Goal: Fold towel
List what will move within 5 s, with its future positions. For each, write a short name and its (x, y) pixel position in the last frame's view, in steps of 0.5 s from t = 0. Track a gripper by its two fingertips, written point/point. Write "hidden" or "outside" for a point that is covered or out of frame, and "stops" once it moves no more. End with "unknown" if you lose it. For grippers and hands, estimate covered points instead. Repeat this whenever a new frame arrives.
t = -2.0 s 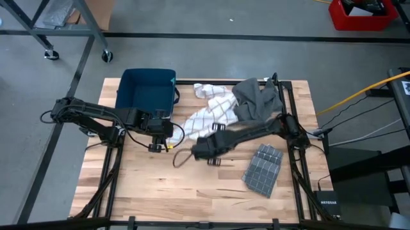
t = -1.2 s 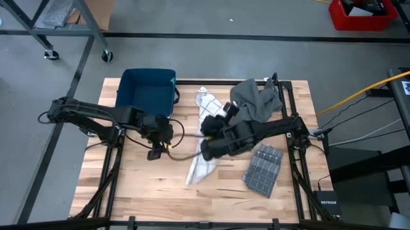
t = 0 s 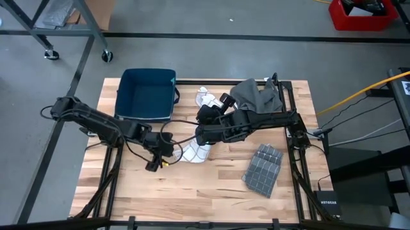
white checked towel: (202, 128) (202, 128) (202, 128) (203, 128) (202, 127) (198, 121) (192, 112) (182, 112) (172, 112) (171, 114) (161, 111)
robot's left gripper: (172, 156)/(169, 163) (176, 156)/(171, 162) (179, 155)/(174, 162) (182, 153)/(178, 159) (178, 157)/(178, 157) (167, 140)/(167, 140) (157, 85)/(157, 85) (136, 30)/(136, 30) (166, 49)/(166, 49) (173, 71)/(173, 71) (141, 56)/(141, 56)
robot's right gripper: (207, 107)/(207, 107) (207, 108)/(207, 108) (202, 111)/(202, 111) (202, 112)/(202, 112) (202, 113)/(202, 113) (209, 106)/(209, 106) (213, 81)/(213, 81) (232, 43)/(232, 43) (213, 71)/(215, 69) (186, 110)/(191, 102) (184, 128)/(190, 122)

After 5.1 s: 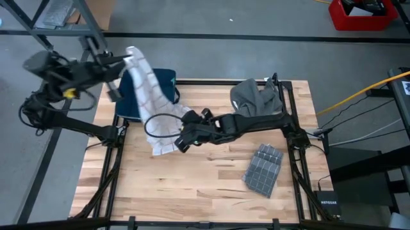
white checked towel: (158, 111) (145, 114) (146, 115) (146, 115) (145, 114) (143, 113) stops
robot's left gripper: (133, 57)/(133, 57) (115, 58)/(115, 58) (119, 66)/(119, 66) (119, 66)/(119, 66) (118, 65)/(118, 65) (118, 65)/(118, 65) (114, 65)/(114, 65) stops
robot's right gripper: (180, 129)/(186, 123) (154, 138)/(158, 133) (150, 139)/(154, 134) (147, 144)/(152, 141) (137, 144)/(142, 142) (133, 135)/(136, 134) (135, 127)/(137, 125) (141, 121)/(143, 119) (148, 122)/(149, 118) stops

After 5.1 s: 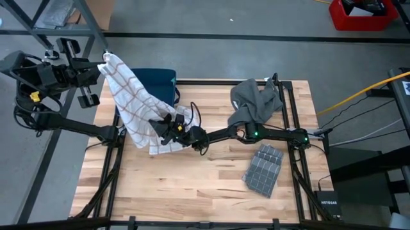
white checked towel: (144, 111) (145, 110) (148, 109) (151, 106) (151, 104) (152, 103) (166, 96) (185, 87) (197, 83) (197, 83) (186, 81)
robot's left gripper: (111, 65)/(111, 65) (114, 67)/(114, 67) (109, 61)/(109, 61) (109, 60)/(109, 60) (107, 58)/(107, 58) (105, 54)/(105, 54) (116, 50)/(116, 50) (125, 20)/(125, 20) (124, 14)/(124, 14) (124, 35)/(124, 35) (116, 36)/(116, 36)
robot's right gripper: (150, 119)/(150, 115) (155, 114)/(155, 113) (159, 105)/(159, 104) (164, 92)/(164, 92) (145, 85)/(145, 85) (148, 88)/(148, 88) (192, 53)/(192, 53) (216, 36)/(216, 36) (232, 25)/(232, 25) (258, 20)/(258, 20) (250, 33)/(250, 33)

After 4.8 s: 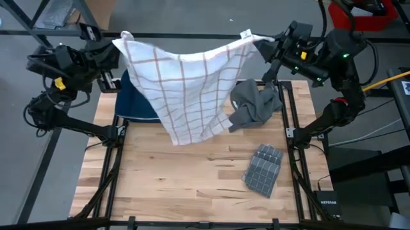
white checked towel: (188, 86) (184, 76) (182, 76) (177, 86) (179, 100) (171, 109) (171, 128) (174, 151) (177, 173) (185, 185) (188, 190)
robot's left gripper: (120, 38)/(120, 38) (99, 23)/(99, 23) (97, 21)/(97, 21) (104, 37)/(104, 37) (110, 63)/(110, 63) (86, 74)/(86, 74) (94, 99)/(94, 99) (114, 122)/(114, 122) (132, 166)/(132, 166) (137, 210)/(137, 210) (148, 225)/(148, 225)
robot's right gripper: (250, 35)/(250, 35) (256, 23)/(256, 23) (253, 26)/(253, 26) (244, 46)/(244, 46) (240, 66)/(240, 66) (239, 95)/(239, 95) (231, 132)/(231, 132) (223, 169)/(223, 169) (226, 194)/(226, 194) (232, 229)/(232, 229) outside

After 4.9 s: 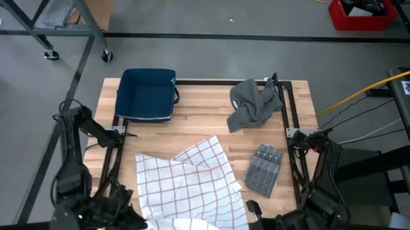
white checked towel: (188, 190) (188, 188) (187, 182) (187, 175) (186, 169) (184, 166) (183, 166) (183, 164) (182, 161) (182, 161) (179, 157)
robot's left gripper: (147, 226)/(147, 226) (147, 202)/(147, 202) (144, 175)/(144, 175) (145, 162)/(145, 162) (143, 147)/(143, 147) (138, 135)/(138, 135) (136, 133)/(136, 133) (136, 134)/(136, 134) (135, 135)/(135, 135) (132, 137)/(132, 137) (126, 133)/(126, 133)
robot's right gripper: outside (232, 215)/(232, 215) (225, 165)/(225, 165) (217, 137)/(217, 137) (216, 128)/(216, 128) (214, 140)/(214, 140) (207, 141)/(207, 141) (212, 128)/(212, 128) (215, 137)/(215, 137) (217, 136)/(217, 136) (218, 122)/(218, 122)

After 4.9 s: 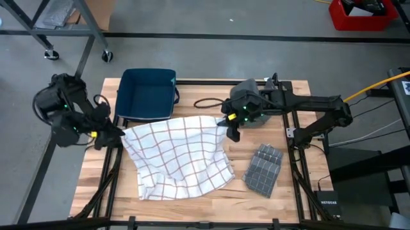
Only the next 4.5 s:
white checked towel: (179, 158) (180, 151) (182, 157) (184, 168) (184, 170) stops
robot's left gripper: (127, 134)/(127, 134) (130, 128)/(130, 128) (131, 134)/(131, 134) (132, 158)/(132, 158) (134, 171)/(134, 171) (141, 182)/(141, 182) (142, 190)/(142, 196) (141, 194)/(141, 201) (140, 196)/(140, 202) (153, 186)/(153, 193)
robot's right gripper: (218, 125)/(218, 125) (219, 109)/(219, 109) (218, 121)/(218, 121) (223, 144)/(223, 144) (224, 162)/(224, 162) (227, 172)/(227, 172) (228, 177)/(228, 173) (225, 186)/(225, 179) (234, 198)/(233, 192) (236, 195)/(237, 189)

